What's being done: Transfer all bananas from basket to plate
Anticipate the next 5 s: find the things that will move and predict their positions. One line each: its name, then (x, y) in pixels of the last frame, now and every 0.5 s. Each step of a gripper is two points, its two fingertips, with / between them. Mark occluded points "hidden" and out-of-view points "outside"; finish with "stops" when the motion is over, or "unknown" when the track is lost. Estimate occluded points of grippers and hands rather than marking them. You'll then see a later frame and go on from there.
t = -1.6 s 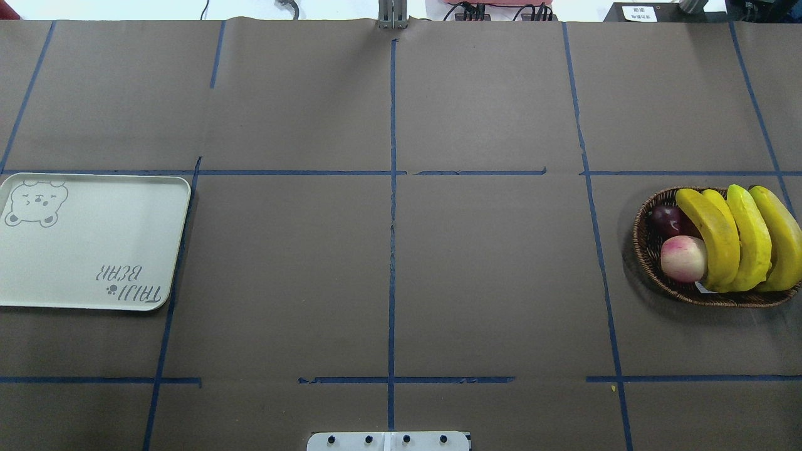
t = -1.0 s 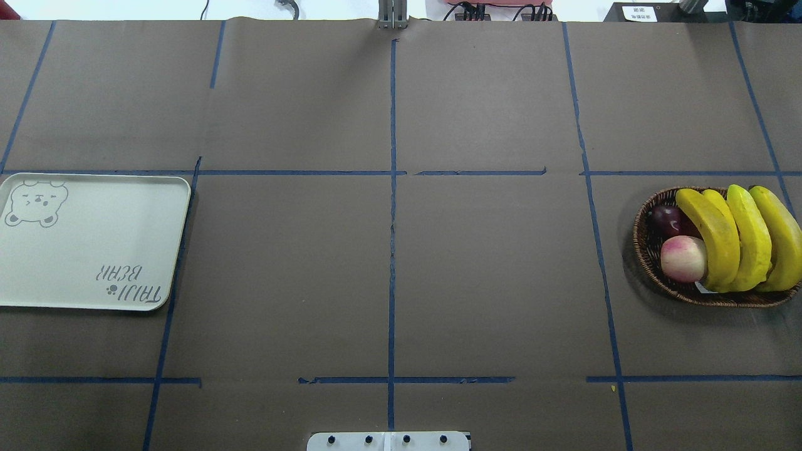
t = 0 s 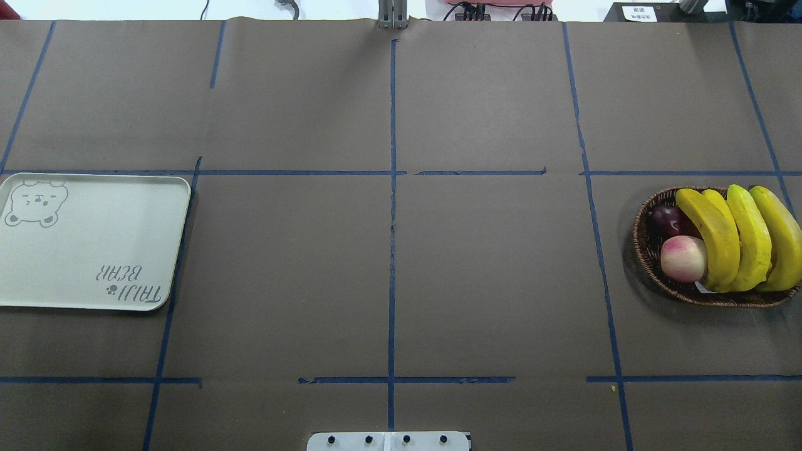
robot's right gripper: outside outside outside outside outside outside (761, 197)/outside (720, 237)/(767, 231) (708, 251)/(755, 244) (706, 254)/(745, 247) (704, 253)/(740, 247)

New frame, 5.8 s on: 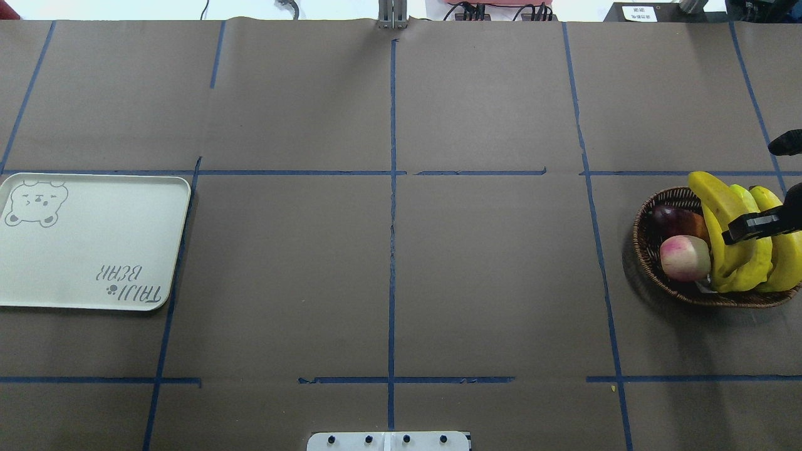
yellow banana: (728, 220) (720, 200) (648, 189) (513, 194) (433, 203) (403, 214) (388, 226) (373, 238) stops
robot's left gripper: outside outside outside (56, 136)/(94, 111) (194, 150)/(226, 112) (282, 156)/(315, 113) (339, 183)/(374, 144) (361, 207)/(396, 171) (363, 211)/(397, 176) (367, 211)/(397, 181) (380, 204)/(393, 191)
robot's right gripper: (725, 238)/(744, 236) (721, 217)/(739, 216) (638, 205)/(656, 207) (501, 211)/(519, 216) (414, 222)/(433, 228) (376, 249)/(397, 254) (362, 264)/(382, 267) (356, 263)/(377, 267) (356, 261)/(377, 265) stops

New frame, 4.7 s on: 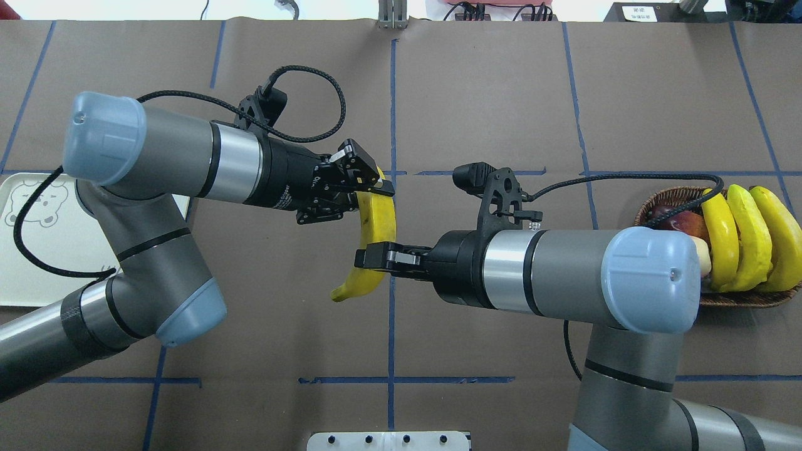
yellow banana: (372, 236) (372, 236) (298, 216) (166, 201) (59, 210) (33, 217) (34, 222) stops
robot's left gripper: (376, 206)/(394, 188) (379, 204)/(392, 192) (326, 184)/(339, 171) (175, 167)/(188, 160) (58, 180)/(74, 176) (22, 192)/(38, 188) (13, 196)/(38, 189) (4, 193)/(50, 181) (21, 180)/(65, 165) (28, 174)/(71, 156) (31, 174)/(74, 154)
robot's right gripper: (357, 258)/(378, 262) (350, 253)/(394, 263) (364, 235)/(415, 248) (442, 192)/(497, 204) (526, 194)/(581, 194) (581, 187)/(634, 184) (587, 185)/(640, 182) (601, 178)/(654, 176) (695, 198)/(747, 195) (783, 236)/outside outside

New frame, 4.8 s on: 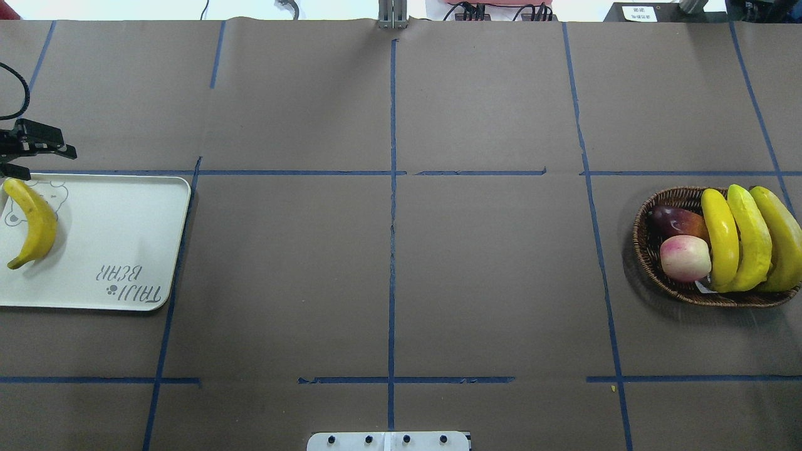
large yellow banana: (781, 239) (781, 239) (781, 239) (781, 239) (783, 237) (783, 237) hidden hidden (797, 190) (643, 162) (528, 193)
robot's left gripper: (30, 173)/(73, 154) (31, 174)/(74, 155) (31, 174)/(74, 155) (31, 175)/(74, 156) (30, 176)/(73, 156) (30, 176)/(73, 156) (31, 175)/(74, 156) (31, 176)/(74, 156) (38, 175)/(81, 154) (102, 166)/(140, 139) (211, 164)/(245, 131)
robot's right gripper: outside outside (801, 266)/outside (784, 260)/outside (784, 259)/outside (787, 254)/(800, 249) outside outside outside (639, 178)/(655, 182) (474, 229)/(492, 231)

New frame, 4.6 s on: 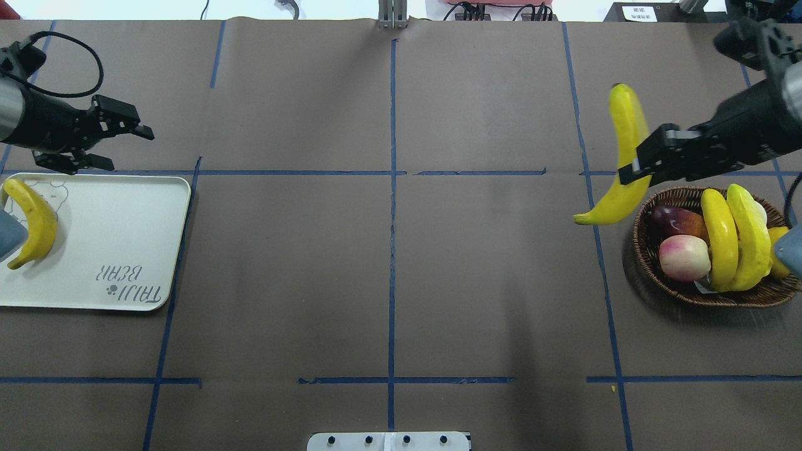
large yellow banana: (625, 159) (515, 197) (405, 236) (404, 234) (402, 233) (410, 246) (368, 222) (270, 226) (172, 230) (74, 234) (67, 233)
robot's left gripper: (114, 165)/(152, 137) (224, 168)/(258, 134) (324, 193)/(358, 153) (385, 219)/(420, 179) (407, 221)/(428, 198) (409, 217)/(422, 203) (365, 190)/(377, 178) (240, 189)/(253, 180) (111, 205)/(125, 199) (64, 211)/(80, 206) (53, 211)/(75, 205)
robot's right gripper: (616, 180)/(633, 184) (460, 237)/(478, 239) (397, 262)/(416, 263) (391, 263)/(410, 264) (391, 262)/(410, 262) (384, 254)/(431, 257) (420, 243)/(472, 248) (510, 194)/(557, 208) (564, 179)/(614, 184) (595, 175)/(646, 175) (607, 177)/(658, 176)

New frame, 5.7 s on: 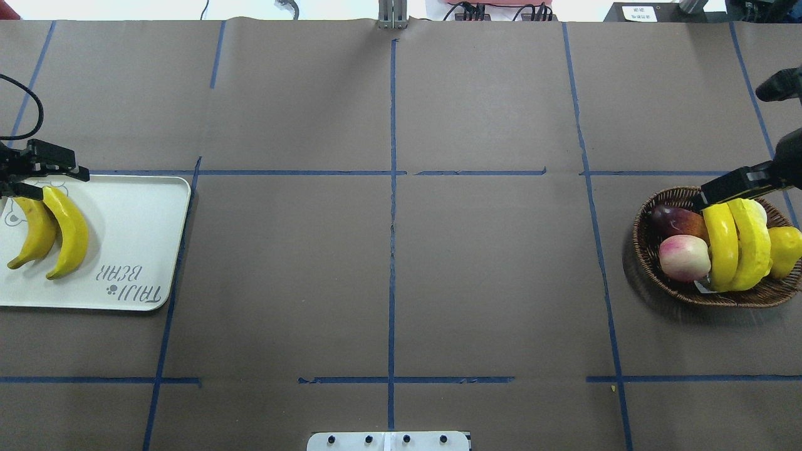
bright yellow banana: (751, 238) (751, 238) (751, 238) (750, 238) (750, 237) (751, 236) (765, 230) (778, 224) (752, 214) (638, 196) (524, 178)
robot's left gripper: (43, 194)/(87, 177) (64, 180)/(106, 157) (75, 174)/(116, 150) (79, 171)/(120, 147) (80, 171)/(121, 146) (82, 170)/(122, 144) (82, 170)/(122, 144) (82, 170)/(122, 144) (82, 170)/(123, 144) (121, 169)/(161, 142) (193, 165)/(232, 132)
robot's right gripper: (695, 204)/(743, 194) (774, 233)/outside (782, 234)/outside (754, 261)/(794, 266) (740, 264)/(778, 268) (737, 260)/(762, 262) (747, 253)/(761, 254) (758, 241)/(771, 243) (796, 243)/outside (727, 192)/(738, 194) (534, 181)/(549, 184)

